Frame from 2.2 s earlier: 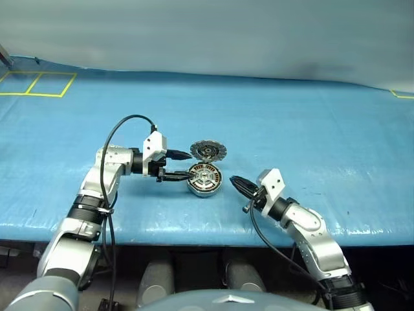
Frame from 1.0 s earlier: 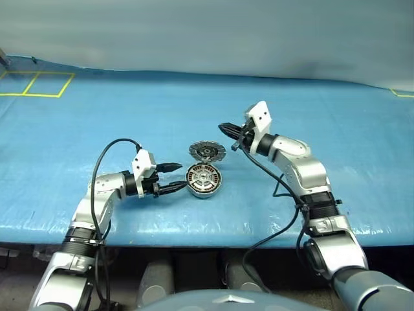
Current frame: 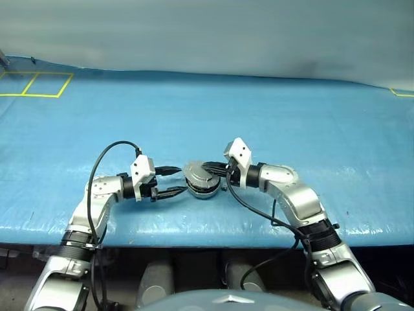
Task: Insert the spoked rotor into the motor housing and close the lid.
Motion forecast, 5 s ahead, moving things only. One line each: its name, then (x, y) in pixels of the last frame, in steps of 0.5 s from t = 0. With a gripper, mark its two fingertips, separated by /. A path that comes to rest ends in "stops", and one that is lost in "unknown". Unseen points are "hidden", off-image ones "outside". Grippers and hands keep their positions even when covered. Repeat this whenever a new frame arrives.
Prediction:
right gripper: (204, 163)/(201, 167) (201, 168)/(199, 170) (202, 164)/(197, 169) (205, 154)/(192, 170) (204, 159)/(191, 175) (203, 164)/(190, 179) (203, 165)/(191, 180) (204, 165)/(193, 181) stops

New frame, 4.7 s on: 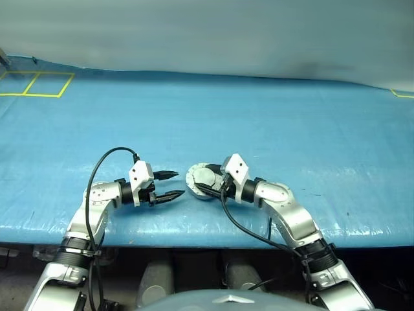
left gripper: (179, 174)/(186, 191) (179, 174)/(186, 191) (179, 174)/(185, 191) (180, 173)/(186, 190) (183, 172)/(189, 185) (189, 174)/(192, 179) stops
right gripper: (205, 166)/(194, 183) (204, 166)/(193, 183) (204, 165)/(193, 182) (206, 165)/(196, 183) (206, 165)/(196, 183) (206, 165)/(196, 183) (208, 165)/(196, 184) (220, 161)/(205, 177) (231, 163)/(222, 169) (220, 174)/(223, 181) (212, 178)/(216, 186)

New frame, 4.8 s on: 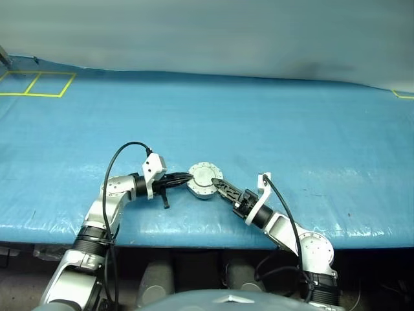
round silver motor housing: (204, 181) (204, 179) (204, 177) (203, 163) (203, 142) (201, 130) (196, 136) (190, 142) (175, 139) (153, 130) (139, 131)
round silver hinged lid: (205, 178) (205, 176) (204, 174) (203, 161) (203, 140) (201, 128) (196, 135) (190, 141) (175, 138) (153, 128) (139, 130)
left gripper: (192, 175)/(193, 178) (192, 173)/(193, 176) (191, 172)/(192, 175) (190, 161)/(191, 165) (192, 146)/(192, 153) (194, 136)/(192, 146) (195, 134)/(193, 145) (196, 132)/(194, 144) (183, 127)/(181, 140) (159, 117)/(157, 130) (145, 119)/(144, 132)
right gripper: (212, 178)/(215, 187) (214, 177)/(217, 186) (216, 176)/(218, 185) (216, 163)/(219, 172) (217, 143)/(219, 153) (216, 132)/(219, 143) (211, 137)/(214, 148) (205, 142)/(209, 153) (208, 149)/(207, 162) (215, 165)/(203, 179) (217, 167)/(202, 181)

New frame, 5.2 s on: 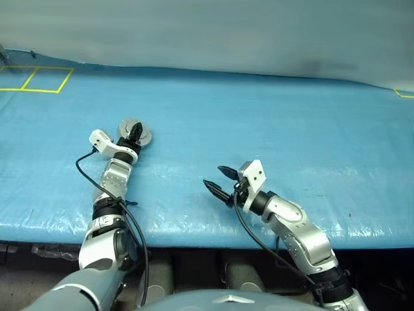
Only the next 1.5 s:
round silver motor housing: (135, 133) (127, 137) stops
round silver hinged lid: (135, 132) (126, 134) stops
left gripper: (140, 122)/(140, 134) (120, 120)/(120, 134) (158, 125)/(168, 143) (188, 139)/(201, 163)
right gripper: (217, 167)/(202, 179) (219, 165)/(204, 178) (236, 155)/(221, 168) (252, 148)/(235, 160)

